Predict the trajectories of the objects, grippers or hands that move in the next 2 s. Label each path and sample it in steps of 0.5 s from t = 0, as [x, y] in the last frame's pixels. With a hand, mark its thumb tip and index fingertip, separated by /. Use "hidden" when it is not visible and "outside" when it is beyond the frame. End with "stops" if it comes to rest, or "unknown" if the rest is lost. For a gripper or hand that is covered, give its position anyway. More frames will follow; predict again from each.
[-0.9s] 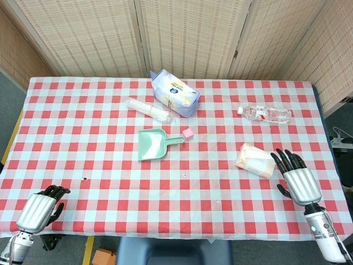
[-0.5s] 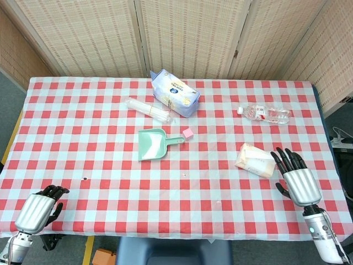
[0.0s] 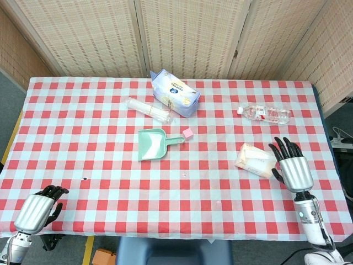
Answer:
white tissue sheet: [258, 155] [258, 155] [258, 159] [261, 148] [275, 126]
right hand: [273, 169]/[269, 145] [263, 160]/[260, 142] [260, 146]/[260, 136] [265, 132]/[267, 120] [283, 103]/[290, 89]

